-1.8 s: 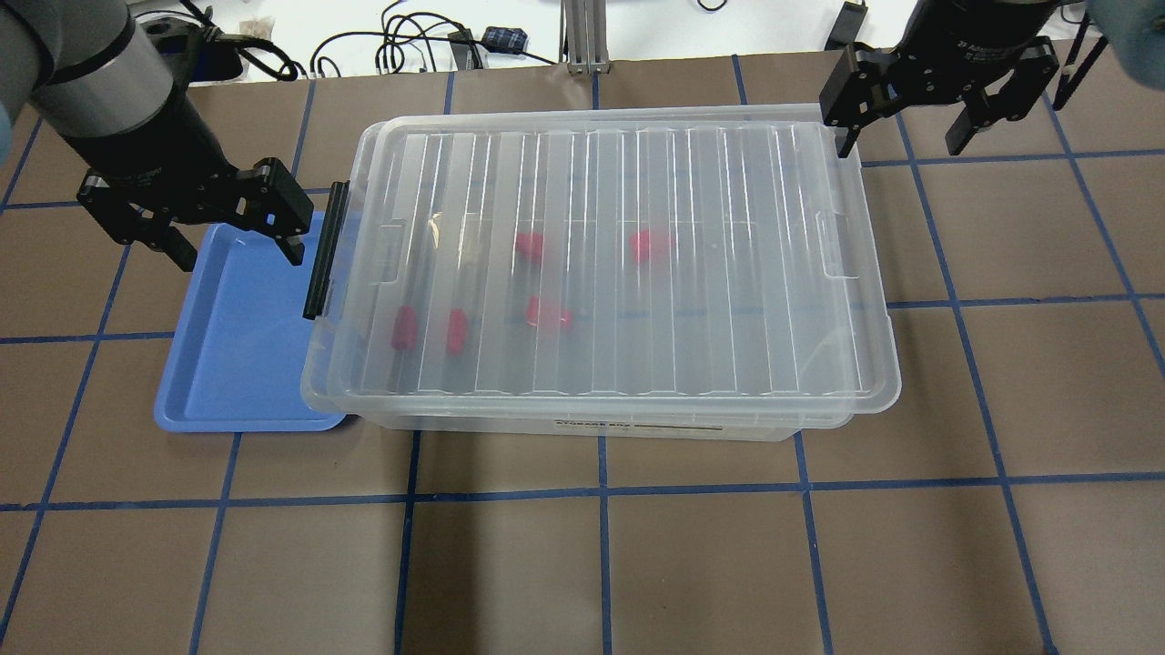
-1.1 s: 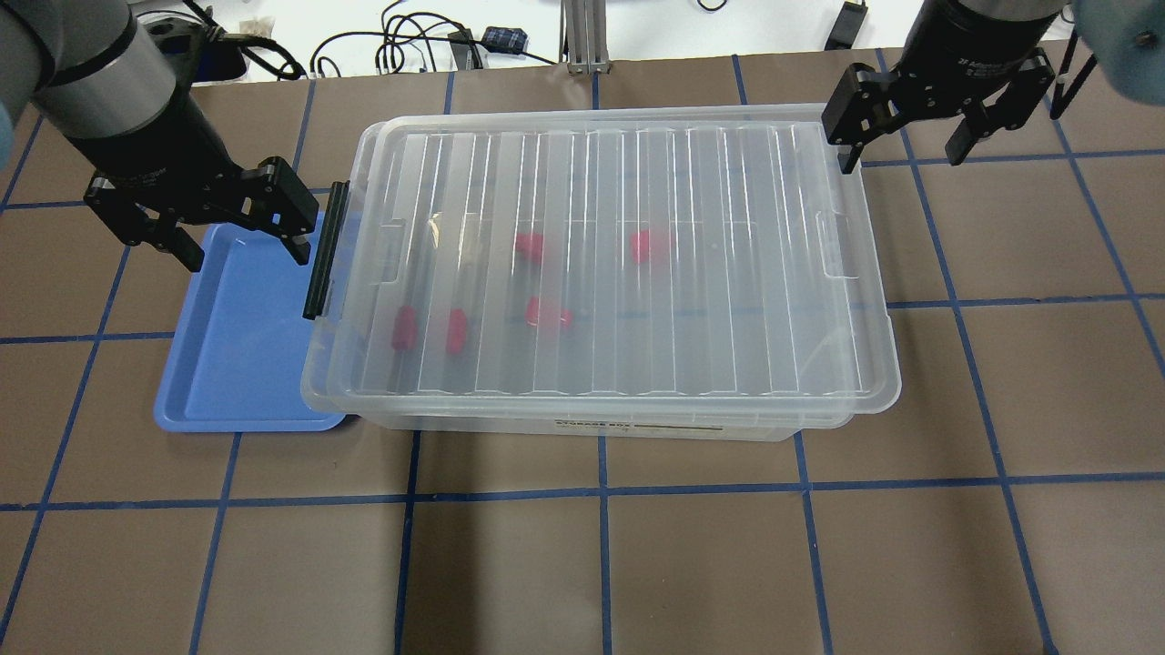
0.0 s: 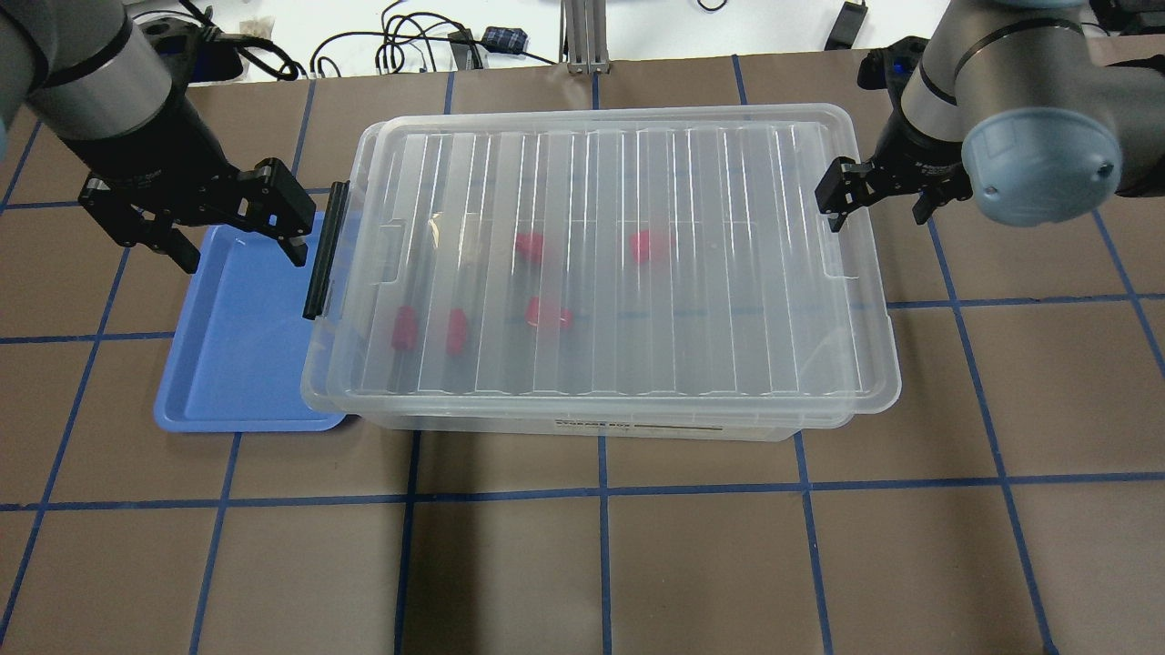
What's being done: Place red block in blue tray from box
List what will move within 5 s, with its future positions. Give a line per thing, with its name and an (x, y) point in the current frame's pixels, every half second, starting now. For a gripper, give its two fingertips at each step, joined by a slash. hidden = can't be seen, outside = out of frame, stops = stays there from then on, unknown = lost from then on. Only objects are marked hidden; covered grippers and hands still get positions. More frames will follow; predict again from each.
clear plastic box lid: (610, 258) (620, 258) (639, 258) (679, 258) (728, 258) (791, 260) (823, 262) stops
robot's left gripper: (200, 265)/(299, 258) (201, 265)/(299, 258) (201, 265)/(299, 258) (203, 264)/(301, 257) (204, 261)/(301, 252) (199, 259)/(296, 251) (198, 256)/(296, 250) (274, 250)/(361, 241) (350, 270)/(429, 267) (384, 301)/(453, 300) (402, 322)/(460, 320)
robot's right gripper: (835, 224)/(914, 218) (860, 226)/(937, 219) (878, 228)/(954, 218) (923, 226)/(998, 213) (981, 226)/(1056, 212) (1037, 231)/(1114, 218) (1072, 237)/(1149, 224) (1084, 223)/outside (1122, 176)/outside (1058, 158)/(1163, 147) (894, 157)/(1000, 157)

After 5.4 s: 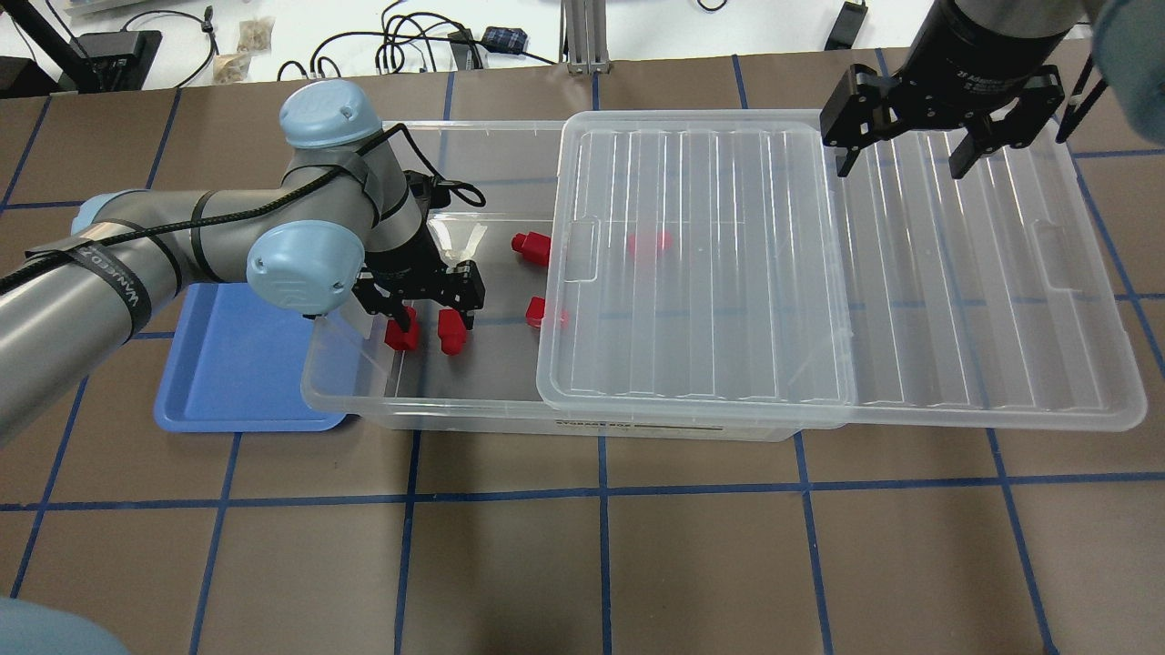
red block: (451, 329) (451, 329) (451, 329) (451, 332) (451, 325) (448, 304) (380, 266) (288, 221) (219, 198) (221, 244) (234, 283)
robot's left gripper: (411, 326)/(467, 323) (420, 330)/(475, 326) (426, 338)/(479, 334) (430, 345)/(479, 342) (442, 350)/(471, 348) (448, 333)/(462, 332) (431, 281)/(447, 280) (349, 217)/(367, 214) (194, 228)/(210, 224) (206, 287)/(220, 284) (236, 312)/(249, 310)
robot's right gripper: (843, 168)/(948, 171) (838, 172)/(942, 175) (839, 173)/(943, 175) (840, 173)/(944, 175) (839, 173)/(943, 175) (839, 174)/(943, 175) (839, 175)/(943, 176) (852, 176)/(956, 177) (970, 169)/(1075, 167) (1117, 206)/outside outside

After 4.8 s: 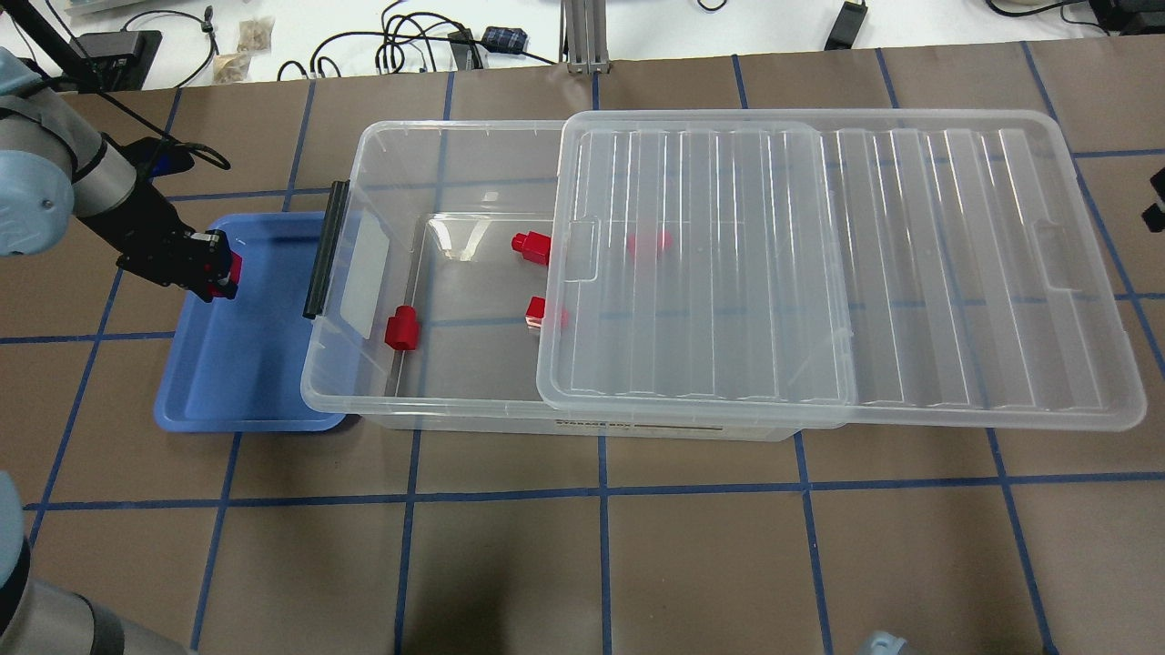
clear plastic box lid: (828, 262) (828, 262) (823, 262) (802, 262) (762, 260) (719, 259) (683, 258) (648, 258) (613, 258) (603, 258) (603, 258)
red block: (222, 275) (256, 301) (260, 309) stops
robot's left gripper: (227, 305)/(241, 303) (247, 323)/(260, 322) (233, 322)/(271, 320) (197, 286)/(253, 283) (142, 239)/(212, 233) (158, 224)/(240, 223) (225, 243)/(307, 249) (246, 247)/(327, 255) stops
robot's right gripper: outside (1148, 248)/outside (1120, 241)/outside (1073, 238)/(1150, 237) (1026, 234)/(1102, 231) (977, 228)/(1053, 226) (920, 223)/(996, 220) (888, 220)/(964, 218) (868, 214)/(944, 212) (889, 178)/(971, 174) (931, 155)/(1030, 151)

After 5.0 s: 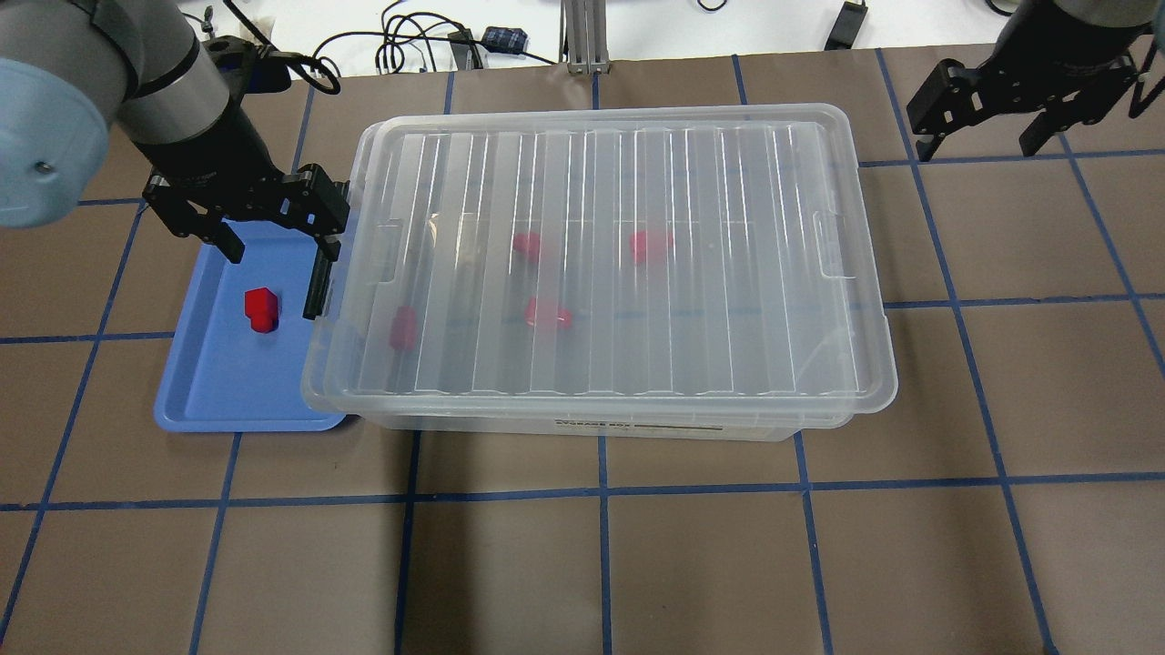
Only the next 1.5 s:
robot's right gripper: (930, 155)/(1029, 150) (879, 166)/(983, 166) (798, 177)/(899, 178) (793, 179)/(894, 180)

